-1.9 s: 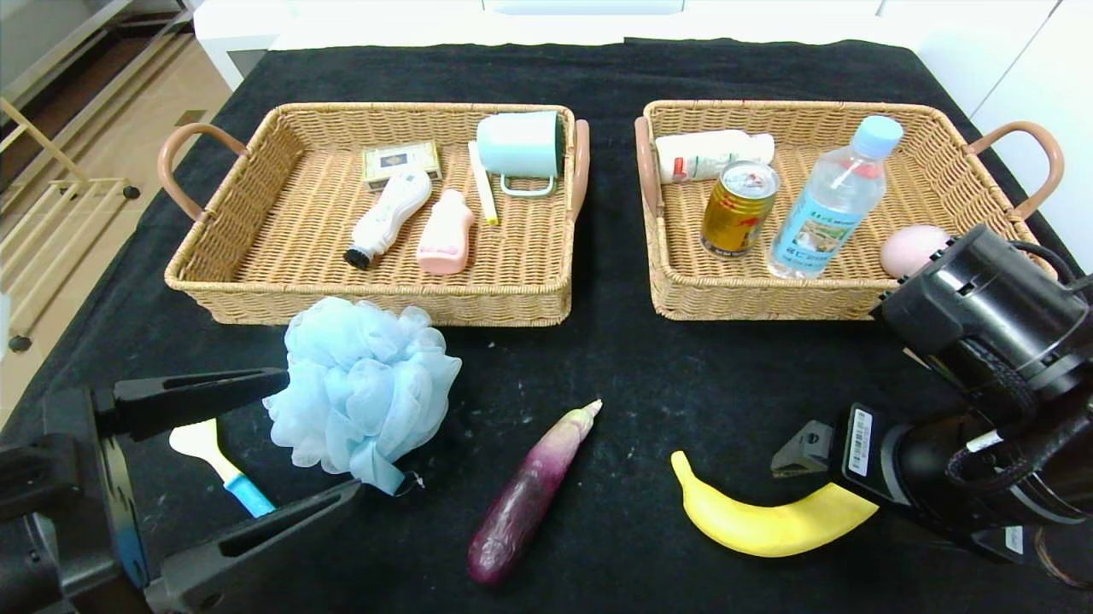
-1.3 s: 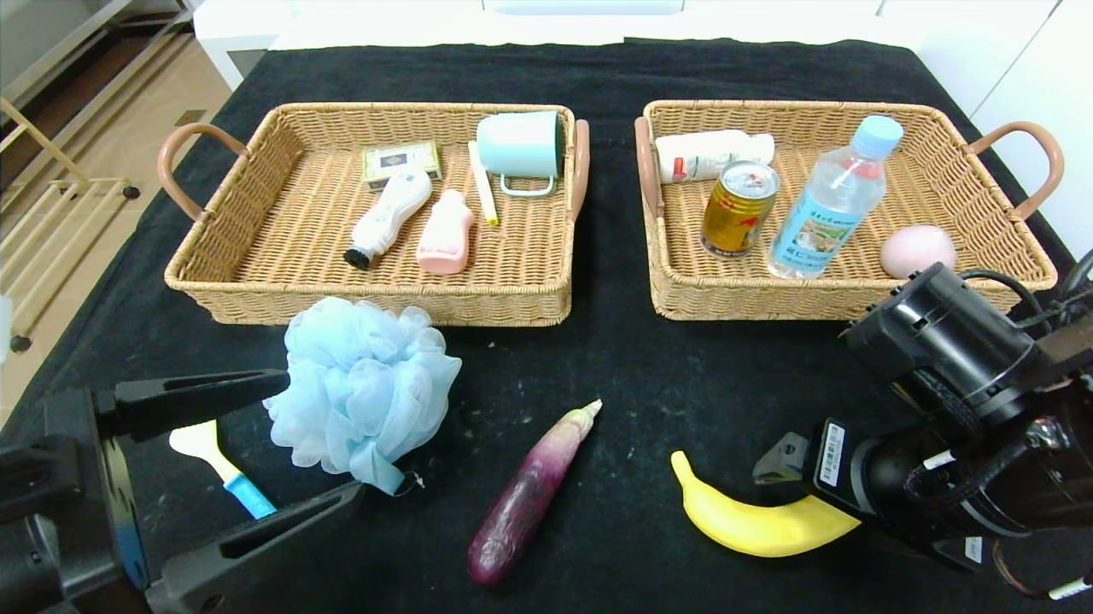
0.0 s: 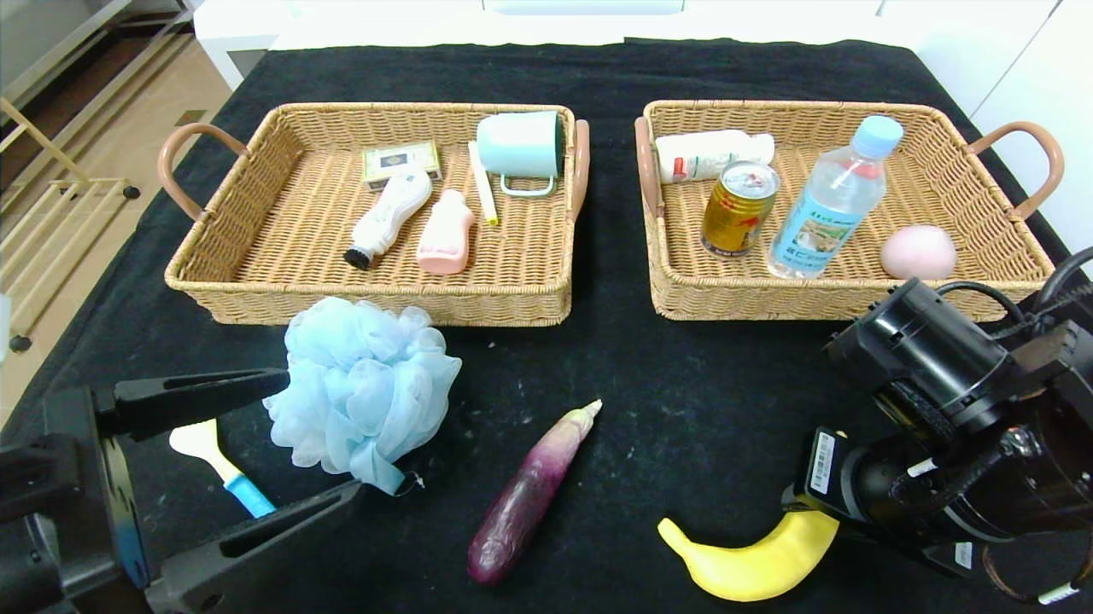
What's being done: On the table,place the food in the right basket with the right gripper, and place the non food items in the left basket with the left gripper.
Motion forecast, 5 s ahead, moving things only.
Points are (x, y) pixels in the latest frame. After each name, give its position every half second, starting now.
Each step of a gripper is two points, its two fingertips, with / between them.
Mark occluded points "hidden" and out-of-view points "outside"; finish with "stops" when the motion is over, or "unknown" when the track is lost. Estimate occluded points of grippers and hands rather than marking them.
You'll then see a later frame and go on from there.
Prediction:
yellow banana: (758, 563) (792, 512) (826, 461) (882, 382) (942, 299) (971, 257) (964, 231) (972, 237) (987, 248) stops
robot's right gripper: (795, 502)/(834, 523) (795, 495)/(835, 516) (848, 415)/(889, 439) (928, 284)/(965, 310) (983, 246)/(1018, 270) (1027, 213)/(1061, 237) (1010, 182)/(1041, 204) (985, 200)/(1023, 224) (966, 194)/(1033, 236) (959, 209)/(1045, 258) (963, 316)/(1071, 347)

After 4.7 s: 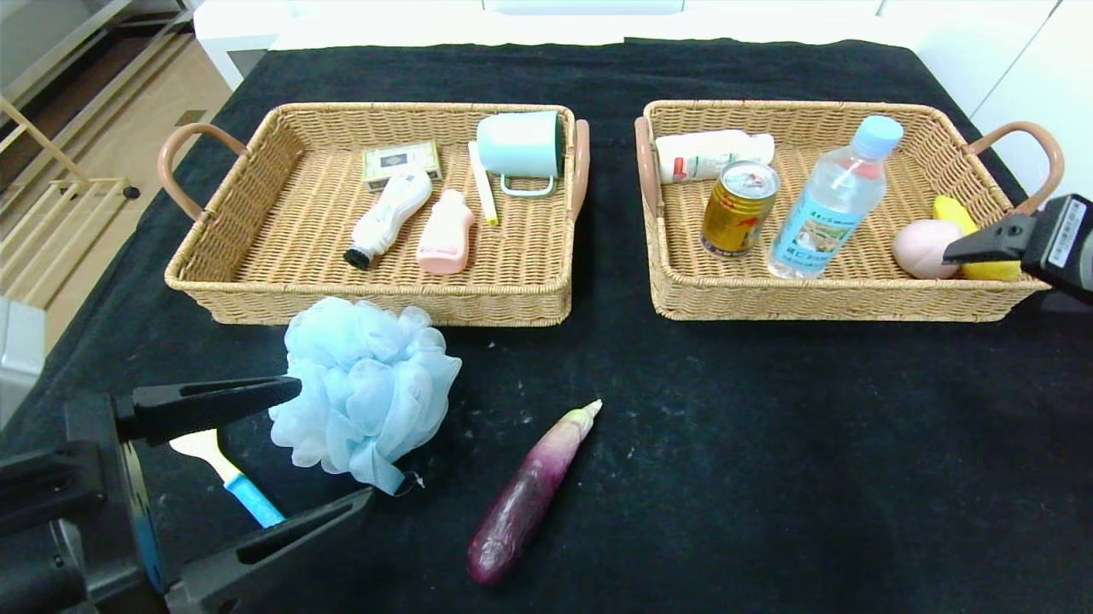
robot's left gripper: (296, 389)/(359, 500) (293, 386)/(357, 499) (296, 389)/(360, 500) (293, 385)/(357, 496) (295, 389)/(359, 498) (286, 374)/(354, 475) (252, 329)/(328, 424) (178, 339)/(268, 404) (219, 338)/(326, 364) (297, 372)/(392, 398) (329, 406)/(418, 431)
robot's right gripper: (954, 254)/(1051, 301) (991, 369)/outside (1030, 521)/outside (1029, 576)/outside outside/(1060, 495) outside/(1048, 517) outside/(1025, 492) outside/(1019, 492) outside/(1005, 494) outside/(995, 498) outside/(994, 498)

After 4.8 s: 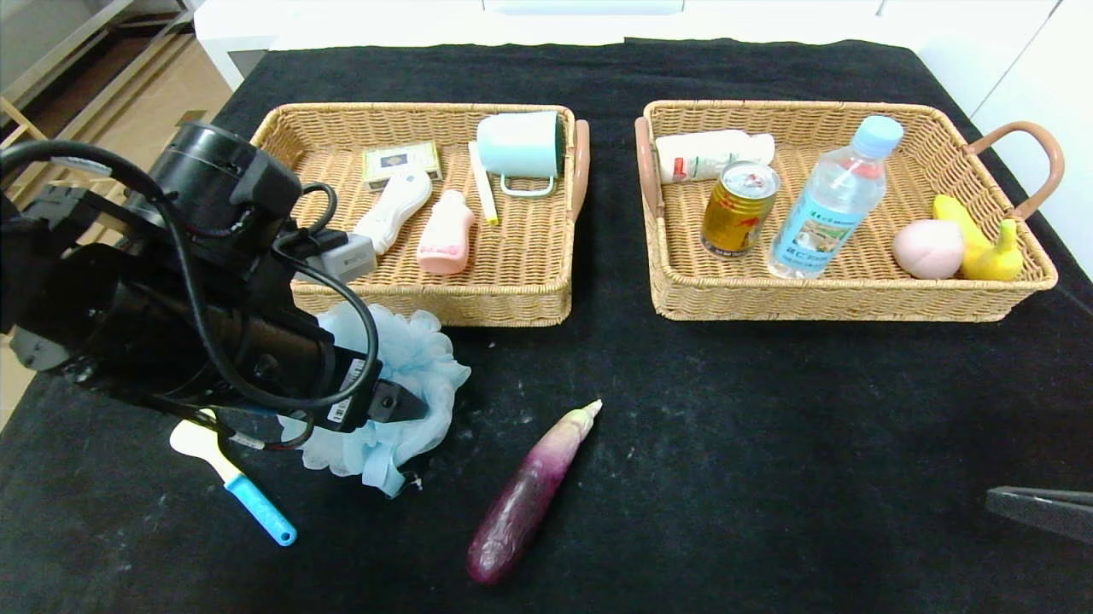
light blue bath pouf: (369, 396) (375, 403) (381, 403) (388, 403) (394, 404) (384, 396) (349, 362) (284, 289) (237, 175) (276, 88) (346, 102)
robot's left gripper: (327, 389)/(416, 414) (351, 418)/(402, 434) (364, 424)/(396, 435) (373, 424)/(404, 435) (374, 426)/(403, 437) (366, 425)/(394, 436) (333, 397)/(363, 408) (276, 320)/(308, 327) (237, 209)/(272, 211) (298, 133)/(329, 133) (349, 142)/(376, 142)
robot's right gripper: outside/(994, 498) outside/(995, 496) outside/(994, 497) outside/(997, 496) outside/(1001, 494) outside/(998, 496) (994, 604)/(1014, 469) (1003, 531)/(1037, 427) (992, 524)/(1030, 425) stops

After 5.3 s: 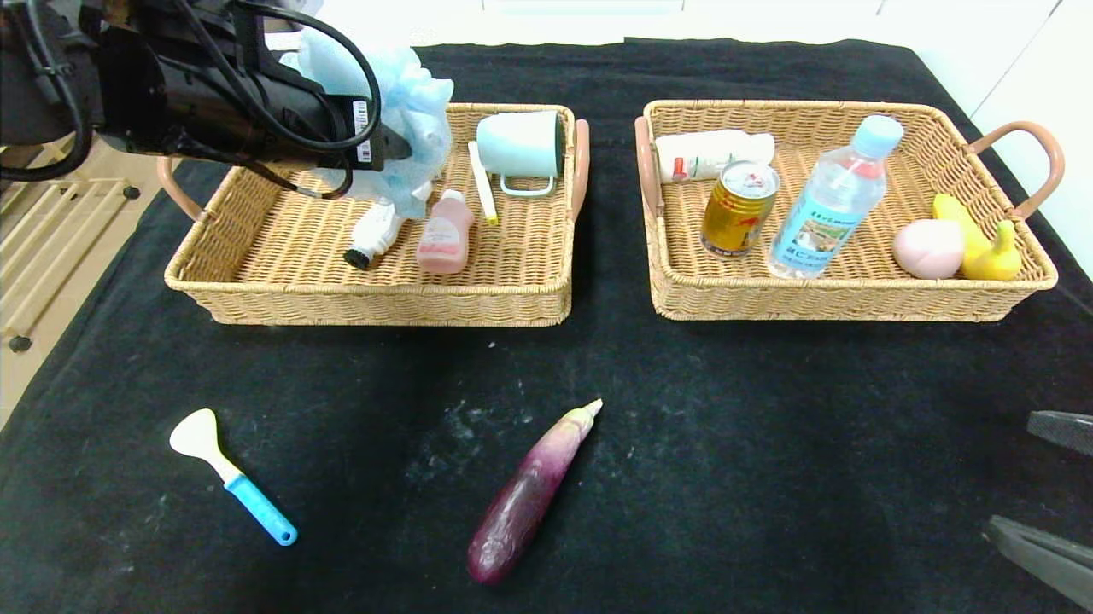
light blue bath pouf: (371, 121) (393, 177) (394, 184) stops
robot's left gripper: (345, 149)/(402, 150) (335, 153)/(412, 154) (319, 154)/(407, 155) (277, 161)/(375, 164) (196, 271)/(312, 256) (113, 484)/(246, 454) (157, 532)/(275, 493) (169, 537)/(286, 497) (180, 535)/(288, 499) (225, 523)/(247, 516) (234, 526)/(240, 524)
robot's right gripper: (999, 523)/(1037, 422) (998, 528)/(1037, 425) (997, 531)/(1035, 428) (995, 537)/(1033, 432) (994, 542)/(1031, 435) (995, 546)/(1031, 438) (993, 549)/(1029, 440) (989, 551)/(1026, 443) (985, 549)/(1022, 442) (978, 551)/(1016, 446) (976, 552)/(1014, 447)

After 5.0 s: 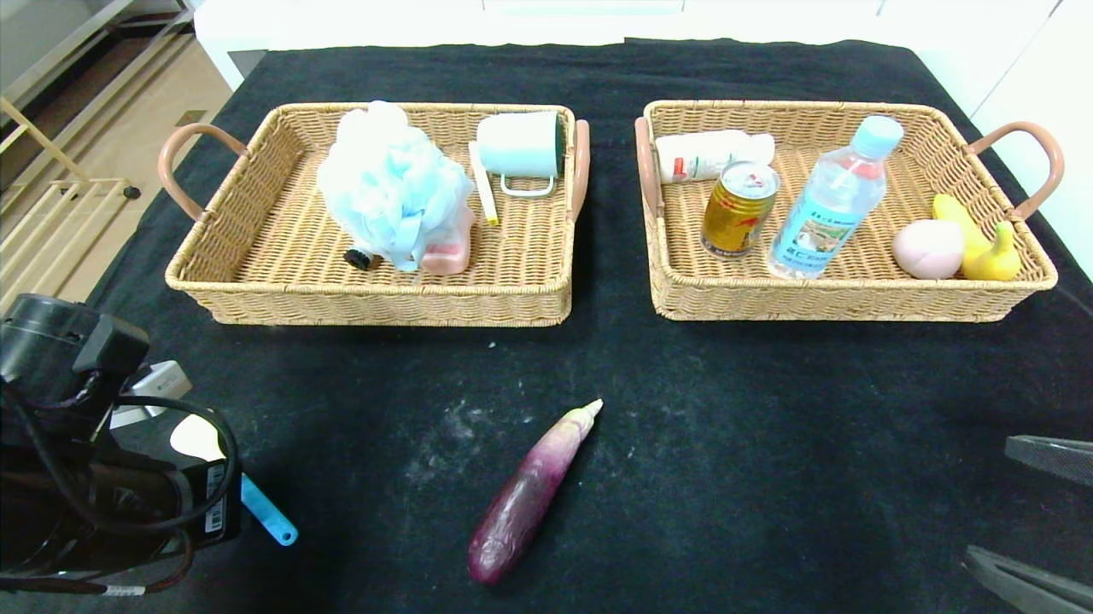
cream spoon with blue handle: (231, 474) (231, 474) (231, 474) (231, 474) (231, 474) (226, 479) (240, 475) (233, 477) (189, 415) (175, 312) (221, 209)
robot's left gripper: (234, 526)/(240, 524) (220, 529)/(249, 520) (172, 532)/(256, 501) (182, 525)/(281, 486) (192, 530)/(288, 490) (233, 515)/(248, 509) (235, 517)/(246, 513) (222, 519)/(234, 514) (173, 487)/(185, 482) (178, 352)/(189, 347) (241, 244)/(251, 240)

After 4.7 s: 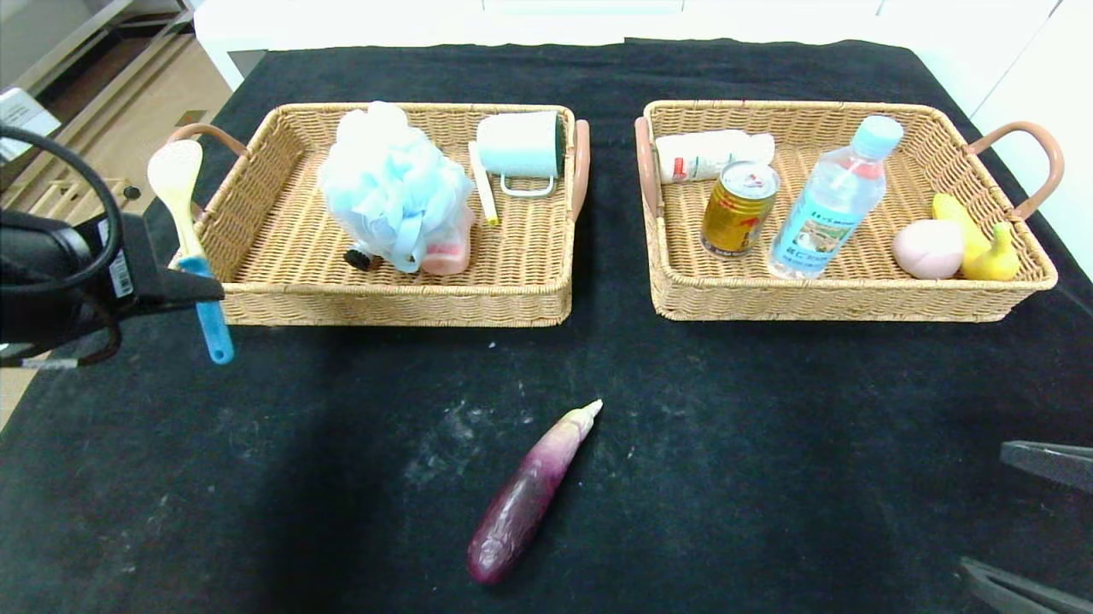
cream spoon with blue handle: (190, 246) (249, 177) (289, 184) (327, 197) (340, 203) (340, 205) (340, 205) hidden hidden (340, 205) (340, 205)
robot's left gripper: (205, 289)/(215, 284) (260, 217)/(269, 213) (287, 195)/(296, 191) (275, 202)/(321, 184) (269, 224)/(341, 198) (262, 267)/(352, 240) (331, 342)/(427, 339) (422, 424)/(521, 465) (456, 460)/(551, 521) (471, 465)/(563, 527) (480, 472)/(558, 528)
robot's right gripper: (970, 563)/(1010, 452) (975, 563)/(1014, 451) (979, 565)/(1017, 451) (979, 566)/(1018, 452) (979, 567)/(1018, 452) (977, 572)/(1016, 456) (971, 575)/(1010, 460) (962, 587)/(1000, 468) (963, 590)/(1000, 470) (971, 594)/(1007, 470) (974, 595)/(1009, 470)

